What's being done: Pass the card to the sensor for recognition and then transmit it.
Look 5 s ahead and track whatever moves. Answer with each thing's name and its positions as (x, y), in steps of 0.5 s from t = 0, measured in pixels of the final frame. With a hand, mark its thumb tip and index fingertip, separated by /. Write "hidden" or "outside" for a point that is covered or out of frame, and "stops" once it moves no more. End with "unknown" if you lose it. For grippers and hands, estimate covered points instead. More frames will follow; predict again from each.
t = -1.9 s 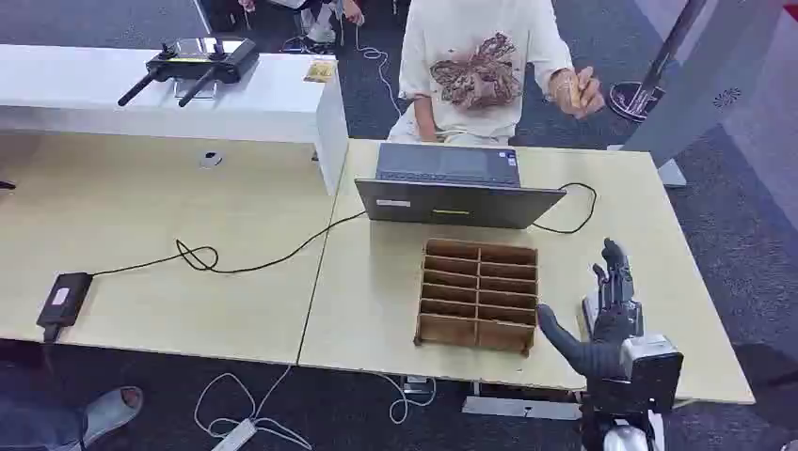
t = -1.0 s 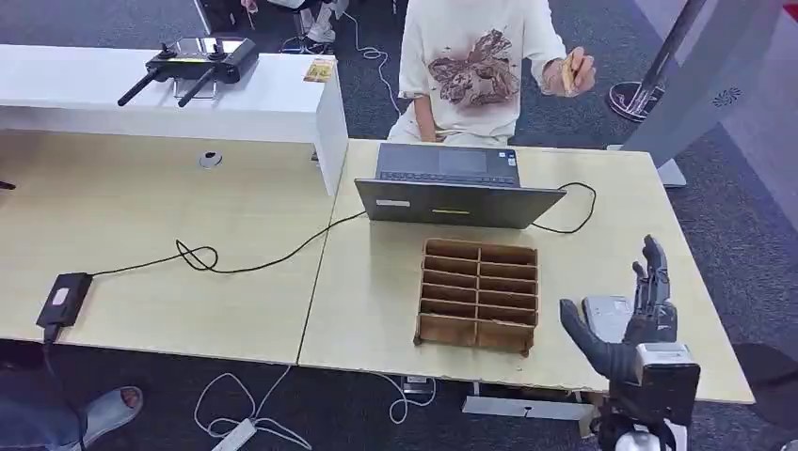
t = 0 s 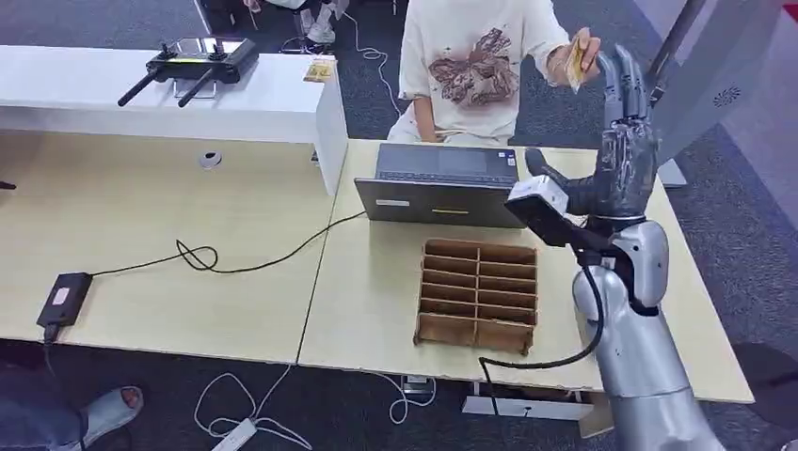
gold printed card: (575, 65) (562, 45) (565, 81) (566, 103) (576, 95) (589, 102) (596, 110) (666, 140) (706, 181) (704, 218) (687, 263)
robot hand: (532, 152)/(601, 55) (544, 96)/(570, 2) (552, 106)/(581, 13) (557, 113)/(582, 42) (576, 103)/(587, 79) (596, 111)/(601, 93) (608, 111)/(619, 97) (681, 141)/(700, 132) (722, 181)/(742, 171) (718, 217)/(737, 206) (701, 260)/(716, 249)
human hand on the right: (571, 51)/(582, 40) (554, 32)/(564, 24) (550, 68)/(565, 67) (548, 92)/(563, 95) (554, 100)/(568, 97) (566, 118)/(579, 107) (575, 148)/(589, 148) (569, 154)/(580, 159) (565, 153)/(575, 159) stops

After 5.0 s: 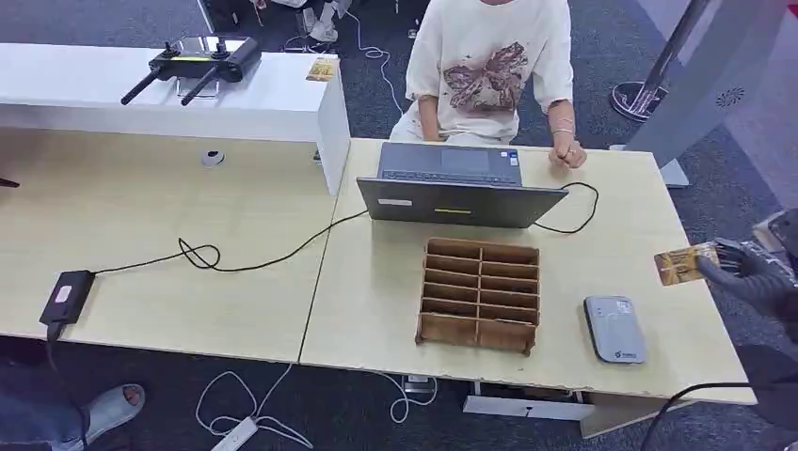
gold printed card: (687, 263) (673, 285) (653, 294) (632, 302) (622, 307) (620, 310) (619, 313) (606, 309) (599, 304) (595, 297) (580, 291)
robot hand: (701, 260)/(716, 249) (687, 282)/(698, 268) (665, 290)/(674, 276) (642, 298)/(650, 284) (631, 303)/(639, 290) (628, 305)/(636, 293) (625, 308)/(632, 296) (613, 304)/(621, 293) (608, 299)/(616, 287) (606, 291)/(615, 278) (592, 287)/(601, 274)

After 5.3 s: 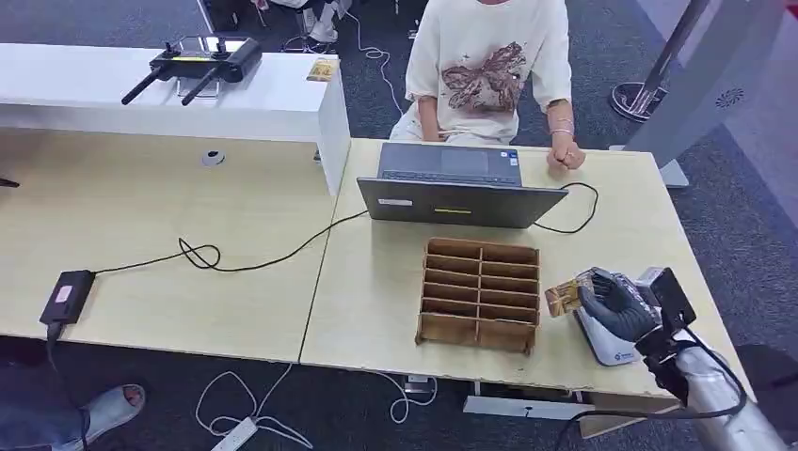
gold printed card: (570, 294) (596, 267) (635, 233) (677, 162) (703, 97) (680, 41) (637, 7) (589, 12) (582, 24) (575, 35) (573, 67)
robot hand: (582, 289)/(591, 277) (608, 263)/(617, 250) (651, 232)/(658, 218) (694, 161)/(713, 152) (721, 97)/(743, 85) (687, 42)/(703, 21) (650, 4)/(666, 0) (591, 9)/(603, 0) (587, 27)/(596, 6) (584, 45)/(588, 12) outside
human hand on the right: (559, 154)/(569, 161) (559, 154)/(569, 161) (559, 154)/(569, 161) (560, 156)/(569, 162) (559, 154)/(569, 161) (559, 154)/(569, 161) (566, 151)/(576, 158) (552, 82)/(567, 75) (551, 70)/(565, 63) (550, 57)/(562, 51) (553, 77)/(564, 74)

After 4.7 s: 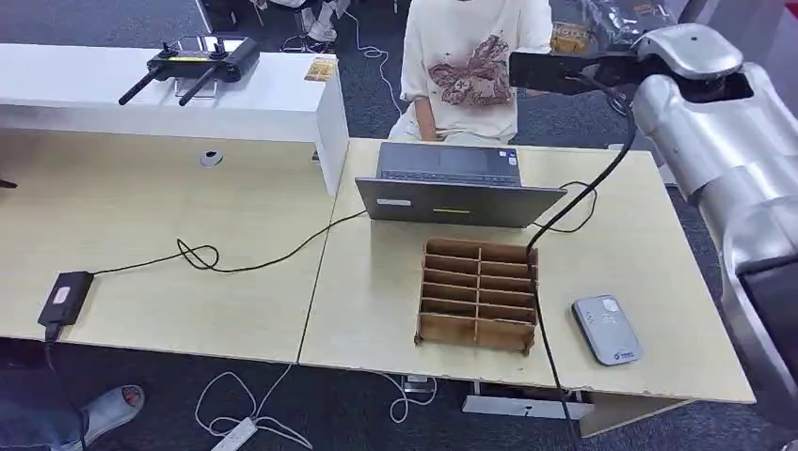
gold printed card: (572, 40) (573, 85) (573, 131) (574, 168) stops
robot hand: (582, 52)/(585, 15) outside outside outside (683, 337)/(730, 276) (586, 365)/(631, 294) (565, 363)/(601, 295) (558, 362)/(589, 295) (551, 362)/(577, 294) (543, 362)/(565, 293) (540, 351)/(554, 298)
human hand on the right: (550, 52)/(561, 46) (554, 94)/(566, 93) (559, 135)/(571, 140) (562, 169)/(575, 179) (560, 171)/(571, 181) stops
human hand on the left: (444, 141)/(438, 151) (444, 141)/(438, 151) (445, 141)/(439, 151) (445, 141)/(439, 151) (444, 142)/(437, 151) (443, 142)/(436, 151) (443, 142)/(436, 151) (445, 142)/(438, 151) (454, 140)/(448, 150) (464, 139)/(457, 150) (468, 140)/(460, 154)

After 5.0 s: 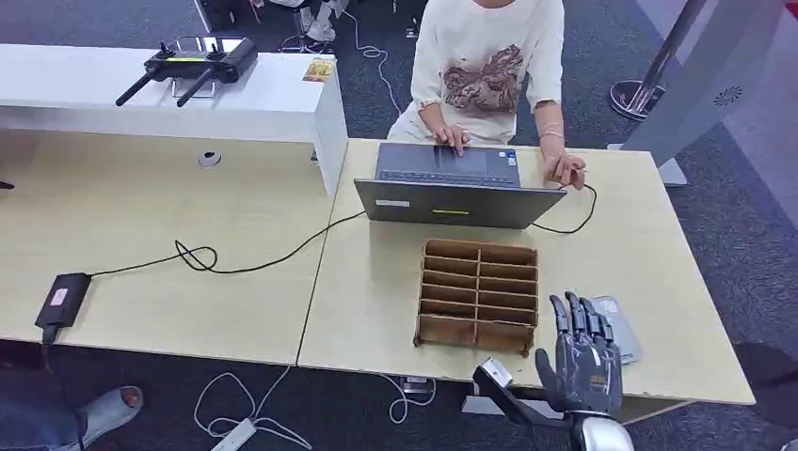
gold printed card: (509, 321) (509, 321) (509, 321) (509, 321) (510, 320) (510, 319) (511, 318) (510, 322) (504, 318) (498, 310) (501, 302)
robot hand: (540, 351)/(554, 298) (535, 343)/(541, 309) (517, 336)/(522, 310) (511, 335)/(516, 309) (510, 333)/(514, 308) (509, 330)/(511, 307) (507, 328)/(509, 306) (506, 328)/(508, 312) (497, 323)/(499, 309) (490, 313)/(494, 301) (492, 304)/(495, 293)

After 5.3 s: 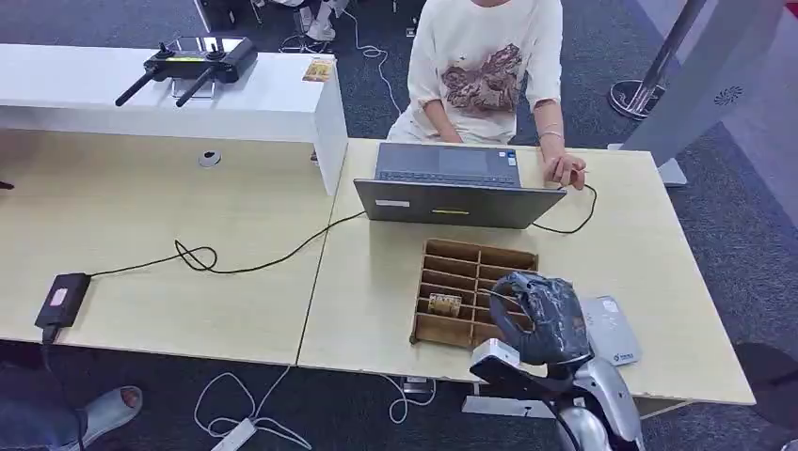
gold printed card: (571, 172) (571, 172) (571, 172) (571, 172) hidden hidden (571, 172) (568, 167) (560, 139) (548, 111) (534, 106)
gold printed card: (504, 297) (500, 279) (497, 261) (503, 234) (535, 155) (555, 92) (569, 46) (571, 44) (568, 55) (560, 61) (557, 62)
robot hand: (495, 299)/(497, 289) (501, 283)/(503, 273) (507, 266)/(508, 256) (521, 240)/(521, 230) (547, 158)/(549, 145) (560, 98)/(560, 79) (568, 54)/(565, 32) (566, 46)/(561, 27) (565, 56)/(560, 40) (559, 63)/(553, 48) (557, 65)/(552, 50)
human hand on the right: (557, 173)/(566, 182) (557, 173)/(566, 182) (557, 173)/(566, 182) (557, 173)/(566, 182) (557, 173)/(566, 182) (557, 173)/(566, 182) (557, 173)/(566, 182) (556, 168)/(563, 179) (556, 138)/(559, 153) (544, 107)/(546, 120) (532, 100)/(530, 115)

